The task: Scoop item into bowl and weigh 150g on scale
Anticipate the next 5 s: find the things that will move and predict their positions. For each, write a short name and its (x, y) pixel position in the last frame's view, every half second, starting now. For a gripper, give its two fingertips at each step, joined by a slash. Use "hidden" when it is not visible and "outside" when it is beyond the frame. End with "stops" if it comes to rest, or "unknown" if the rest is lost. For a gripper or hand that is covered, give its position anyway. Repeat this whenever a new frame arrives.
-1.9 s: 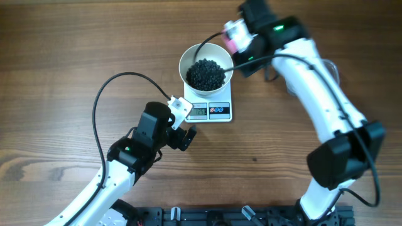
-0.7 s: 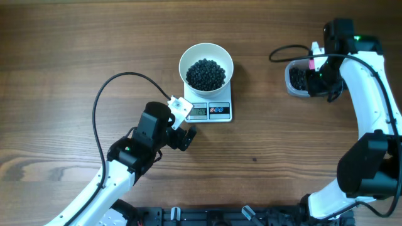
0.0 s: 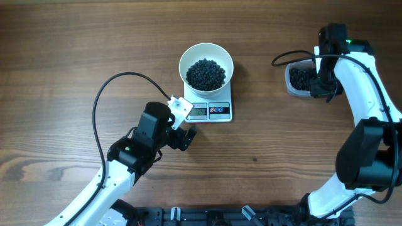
pink scoop with blue handle: hidden hidden (307, 75) (302, 76) (304, 75) (306, 73) (306, 72) (270, 61) (238, 56) (219, 62) hidden
robot's right gripper: (326, 94)/(328, 93) (320, 98)/(322, 98) (305, 101)/(307, 100) (300, 102)/(302, 102) (308, 98)/(309, 99) (318, 94)/(319, 95) (310, 91)/(311, 92) (276, 84)/(277, 84) (241, 77)/(242, 77) (229, 81)/(231, 80) (230, 74)/(231, 73)

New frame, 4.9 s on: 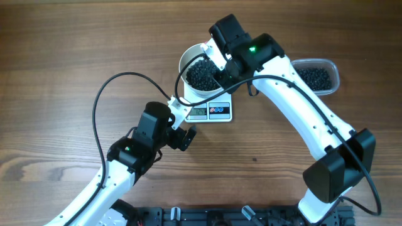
pink scoop with blue handle: hidden hidden (312, 51) (313, 69) (319, 76) (318, 77) (307, 79) (302, 79) (305, 78) (312, 73) (299, 67)
robot's right gripper: (228, 76)/(230, 74) (237, 68)/(239, 67) (314, 73)/(316, 73) (316, 89)/(318, 88) (324, 92)/(326, 92) (321, 92)/(323, 92) (308, 97)/(310, 97) (301, 97)/(303, 97) (307, 94)/(309, 94) (325, 92)/(326, 93) (314, 84)/(314, 85)

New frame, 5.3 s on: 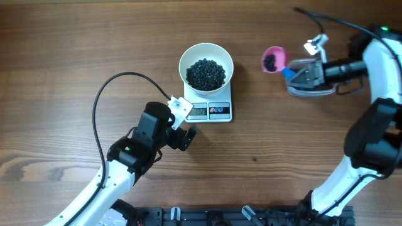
pink scoop with blue handle: (276, 62) (237, 60) (217, 68) (219, 72) (215, 53) (226, 44) (237, 34) (254, 36) (280, 53) (306, 70) (303, 74)
robot's right gripper: (286, 83)/(287, 83) (250, 79)/(251, 79) (231, 85)/(232, 85) (232, 89)/(234, 88) (228, 71)/(229, 70) (224, 73)/(225, 72) (234, 66)/(236, 65) (259, 47)/(261, 46) (293, 50)/(295, 50) (308, 88)/(311, 89) (303, 93)/(305, 93)

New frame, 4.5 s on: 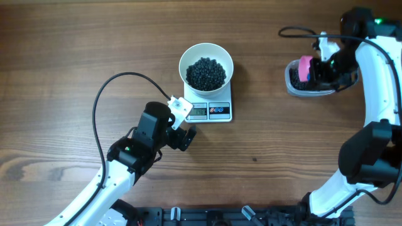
pink scoop with blue handle: (306, 70) (303, 74) (300, 77) (305, 74) (310, 70) (303, 65) (251, 52) (227, 58) (219, 59) (218, 57) (218, 54)
robot's right gripper: (308, 88)/(311, 89) (303, 93)/(305, 93) (300, 95)/(302, 95) (301, 97)/(303, 97) (308, 94)/(310, 94) (314, 81)/(316, 82) (260, 73)/(262, 72) (235, 80)/(237, 79) (231, 79)/(232, 78) (232, 77)/(233, 76) (231, 74)/(232, 73)

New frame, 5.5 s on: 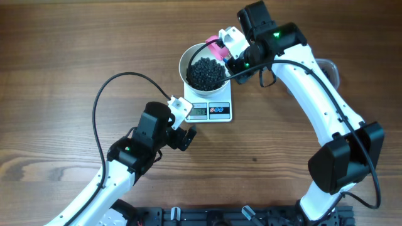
pink scoop with blue handle: (218, 50) (218, 44) (256, 17) (305, 15) (323, 40) (320, 62) (316, 73) (312, 85) stops
robot's right gripper: (232, 71)/(233, 70) (230, 67)/(232, 66) (261, 38)/(263, 37) (308, 33)/(310, 34) (324, 64)/(326, 65) (316, 78)/(318, 79) (313, 76)/(317, 81) (305, 79)/(319, 99) (319, 73)/(340, 95) (344, 64)/(371, 86) (363, 62)/(395, 88)

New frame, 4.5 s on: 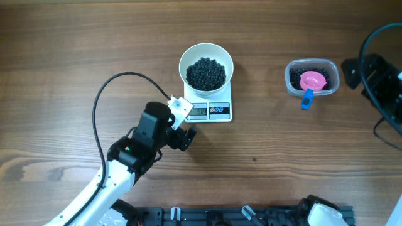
robot's left gripper: (169, 108)/(194, 127) (169, 108)/(194, 127) (169, 108)/(194, 127) (169, 108)/(194, 127) (169, 108)/(194, 127) (169, 108)/(194, 127) (169, 108)/(194, 127) (169, 110)/(193, 128) (167, 111)/(192, 130) (135, 107)/(168, 121) (110, 116)/(145, 122)
robot's right gripper: (344, 64)/(371, 86) (363, 62)/(395, 88) (369, 46)/outside (320, 96)/(349, 106) (296, 111)/(329, 110) (285, 117)/(319, 112) stops

